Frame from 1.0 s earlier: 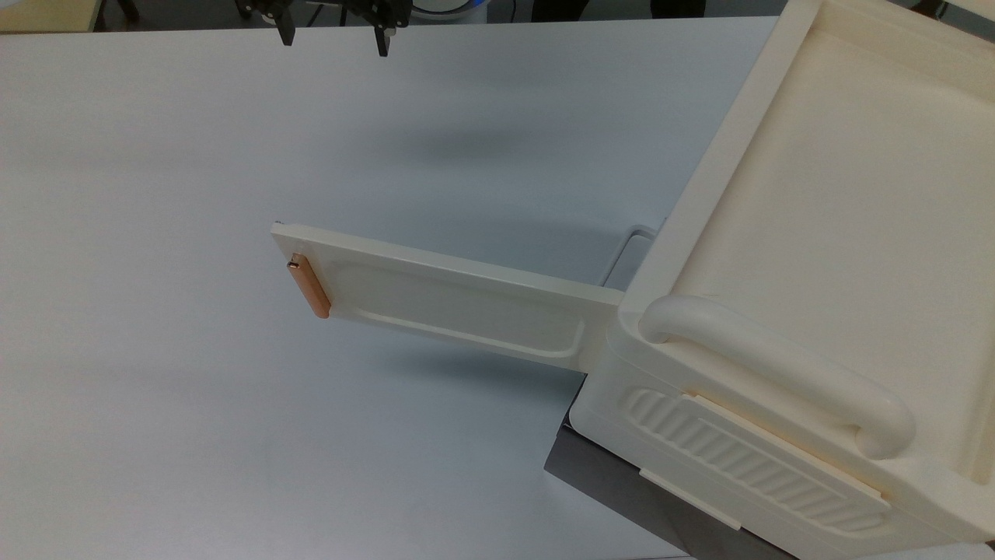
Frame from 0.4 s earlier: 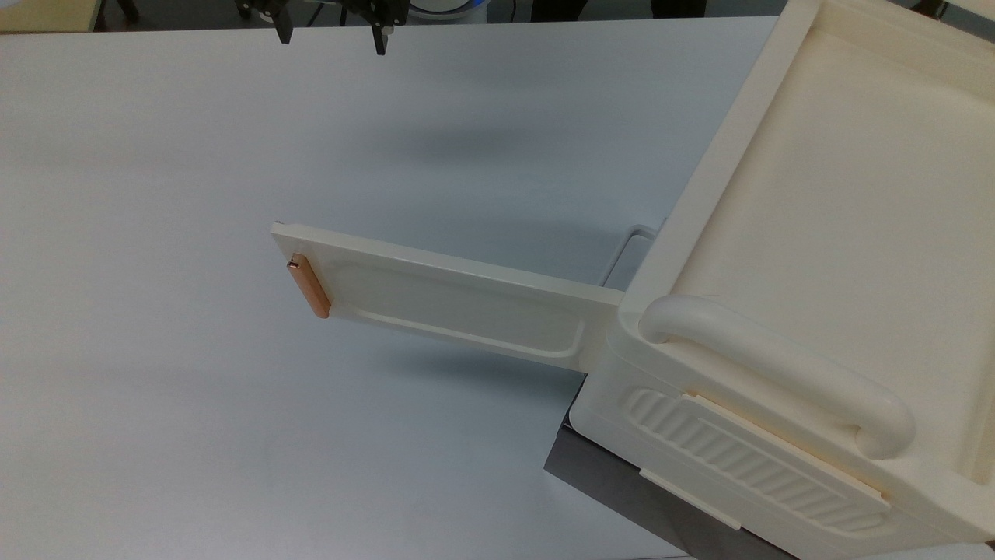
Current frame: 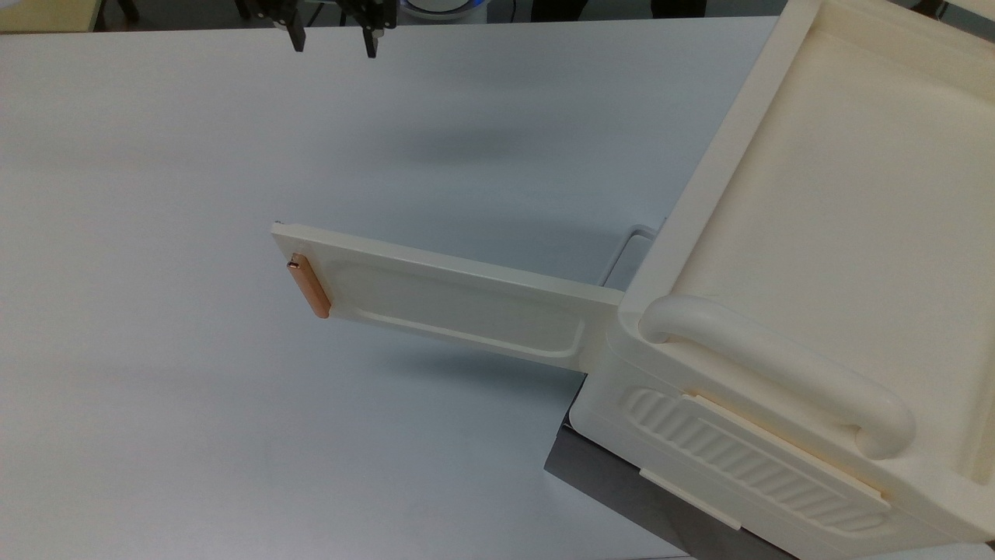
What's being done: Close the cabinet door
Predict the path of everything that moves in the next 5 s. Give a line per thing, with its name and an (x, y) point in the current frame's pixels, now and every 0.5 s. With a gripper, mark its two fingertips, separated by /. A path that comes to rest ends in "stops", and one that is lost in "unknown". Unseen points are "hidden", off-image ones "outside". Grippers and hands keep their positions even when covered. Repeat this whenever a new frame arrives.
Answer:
gripper: (306, 46)/(374, 52) (342, 54)/(344, 54) (335, 71)/(336, 71) (284, 140)/(285, 140) (228, 243)/(229, 244) (227, 293)/(228, 293) (263, 303)/(264, 303) (262, 277)/(263, 277) (255, 171)/(256, 172) (217, 245)/(218, 245) (246, 276)/(247, 276)

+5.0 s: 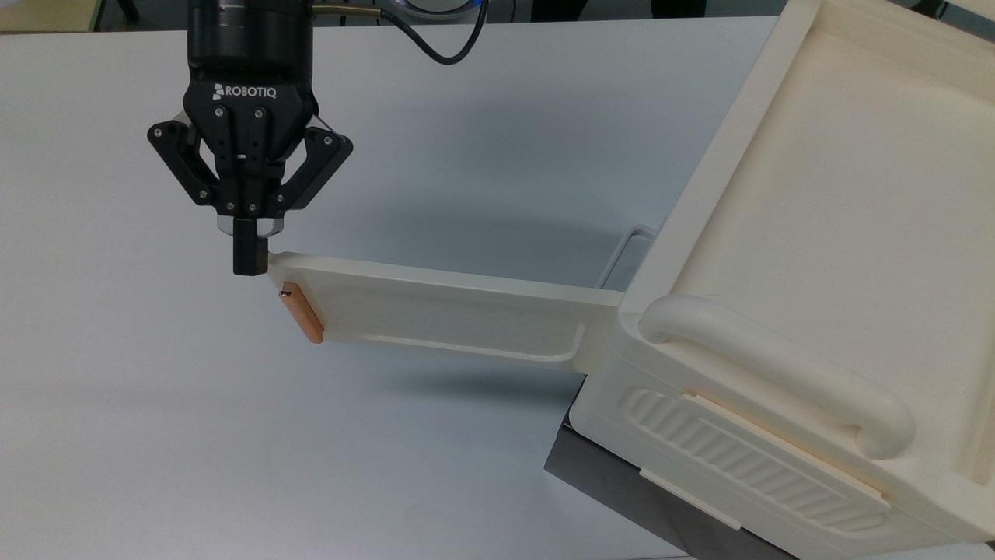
cream cabinet door with copper handle: (449, 313) (458, 292) (489, 248) (546, 221) (627, 193) (656, 197) (678, 202) stops
gripper: (246, 276)/(247, 276) (283, 283)/(284, 283) (337, 250)/(338, 250) (474, 159)/(475, 159) (574, 113)/(575, 112) (607, 119)/(607, 118) (680, 148)/(681, 147) (697, 155)/(698, 155) (586, 183)/(587, 183) (382, 150)/(382, 150) (371, 78)/(383, 80)

